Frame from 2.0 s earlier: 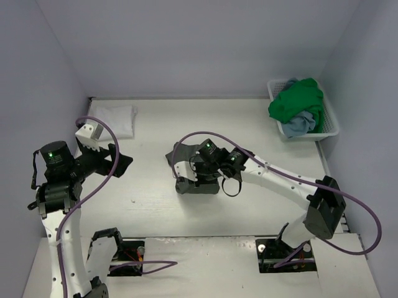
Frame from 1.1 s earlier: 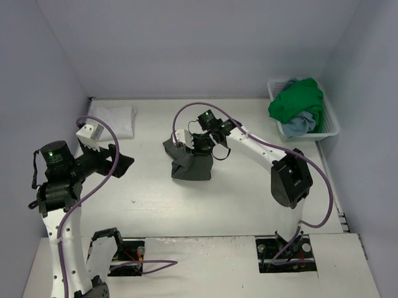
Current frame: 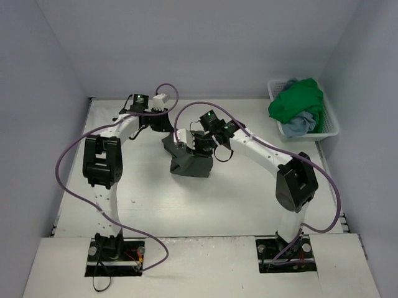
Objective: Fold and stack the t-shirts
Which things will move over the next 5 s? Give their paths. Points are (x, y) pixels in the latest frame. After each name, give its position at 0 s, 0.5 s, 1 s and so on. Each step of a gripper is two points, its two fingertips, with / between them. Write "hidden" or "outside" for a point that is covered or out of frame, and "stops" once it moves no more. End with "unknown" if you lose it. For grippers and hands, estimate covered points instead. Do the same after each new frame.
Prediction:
dark grey t-shirt: (190, 156) (191, 157) (193, 162) stops
robot's left gripper: (173, 131)/(173, 131) (187, 143)/(187, 143) (192, 152)/(192, 152) (191, 157)/(191, 157) (191, 157)/(191, 157) (183, 152)/(183, 152) (169, 144)/(169, 144) (173, 150)/(173, 150) (177, 158)/(177, 158) (183, 161)/(183, 161) (182, 157)/(182, 157)
robot's right gripper: (194, 156)/(194, 155) (194, 155)/(194, 155) (195, 154)/(195, 153) (196, 150)/(196, 150) (195, 151)/(195, 151) (192, 151)/(192, 150) (176, 145)/(177, 136) (189, 144)/(189, 144) (193, 154)/(193, 154) (201, 160)/(201, 160) (200, 162)/(203, 156)

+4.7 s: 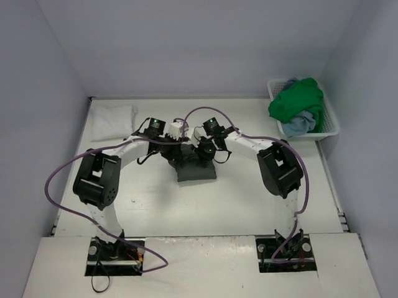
robot's left gripper: (183, 160)/(183, 160) (183, 151)/(183, 151) (181, 141)/(181, 141) (185, 152)/(185, 152) (190, 154)/(190, 154) (185, 157)/(185, 157) (185, 156)/(185, 156) (182, 148)/(182, 148) (173, 150)/(173, 150) (171, 161)/(176, 162) (166, 167)/(174, 168)
robot's right gripper: (201, 160)/(201, 160) (201, 156)/(203, 151) (226, 144)/(226, 144) (235, 142)/(235, 142) (239, 142)/(239, 142) (239, 143)/(239, 143) (237, 144)/(237, 144) (227, 146)/(227, 146) (202, 158)/(202, 158) (197, 169)/(197, 169) (195, 172)/(195, 172)

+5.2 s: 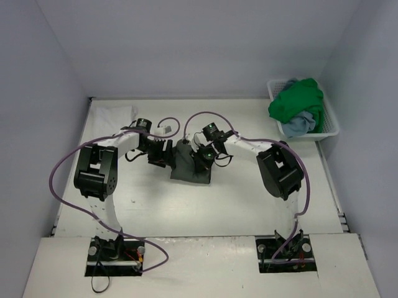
dark grey t-shirt: (191, 162) (192, 161) (194, 161) (196, 161) (190, 151) (177, 134) (157, 119) (139, 112) (131, 113) (122, 113) (116, 119)
robot's left gripper: (167, 168)/(175, 168) (175, 166)/(182, 164) (183, 167)/(189, 165) (192, 168)/(193, 167) (181, 153)/(182, 153) (177, 137)/(178, 136) (152, 125)/(153, 125) (138, 112)/(138, 112) (130, 116)/(131, 116) (118, 115)/(119, 115) (113, 123)/(113, 123)
robot's right gripper: (196, 172)/(196, 172) (198, 171)/(198, 171) (199, 170)/(199, 170) (201, 169)/(201, 169) (216, 150)/(216, 150) (222, 143)/(222, 143) (221, 144)/(221, 144) stops

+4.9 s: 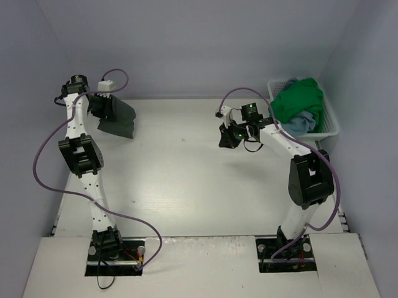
dark grey t-shirt: (116, 118) (114, 122) (111, 122) stops
robot's left gripper: (113, 121)/(113, 121) (109, 127)/(110, 127) (103, 127)/(108, 128) (97, 123)/(102, 124) (89, 112)/(95, 114) (94, 112)/(99, 113) (101, 119)/(104, 119) (101, 117)/(104, 118) (100, 100)/(105, 100) (115, 114)/(119, 115) (114, 115)/(119, 116)

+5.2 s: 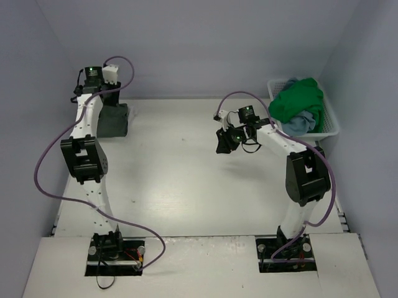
green t-shirt: (299, 103) (299, 103) (299, 103) (299, 103) (299, 103) (299, 103) (299, 103) (300, 103) (307, 98) (315, 94) (326, 90)
robot's left gripper: (111, 103)/(117, 104) (127, 113)/(135, 115) (124, 130)/(132, 132) (123, 139)/(132, 141) (123, 138)/(131, 141) (122, 138)/(131, 141) (122, 138)/(131, 141) (122, 138)/(131, 141) (120, 139)/(129, 141) (117, 142)/(126, 145) (116, 143)/(126, 145)
robot's right gripper: (217, 152)/(219, 150) (251, 119)/(260, 115) (284, 109)/(296, 106) (281, 117)/(292, 113) (278, 116)/(288, 113) (284, 111)/(290, 109) (282, 114)/(290, 112) (287, 113)/(287, 113) (306, 81)/(306, 81) (353, 34)/(353, 34) (385, 3)/(385, 3)

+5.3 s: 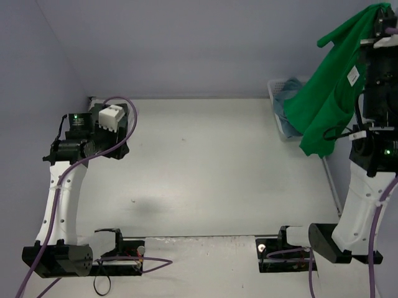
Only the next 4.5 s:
green t-shirt: (333, 88) (302, 117) (270, 143) (248, 161) (244, 165) (241, 167) (243, 163) (248, 157) (251, 151) (252, 151)
robot's left gripper: (117, 148)/(126, 151) (115, 152)/(125, 154) (115, 155)/(124, 158) (118, 158)/(127, 161) (129, 157)/(135, 159) (167, 139)/(173, 145) (214, 163)/(218, 174) (236, 144)/(246, 156) (272, 158)/(283, 171) (268, 149)/(277, 161)
robot's right gripper: (388, 3)/(388, 3) (320, 59)/(320, 59) (287, 96)/(287, 96) (246, 129)/(246, 129) (263, 115)/(263, 115) (266, 110)/(266, 110) (267, 95)/(267, 95) (282, 87)/(282, 87) (278, 88)/(278, 88) (277, 89)/(277, 89)

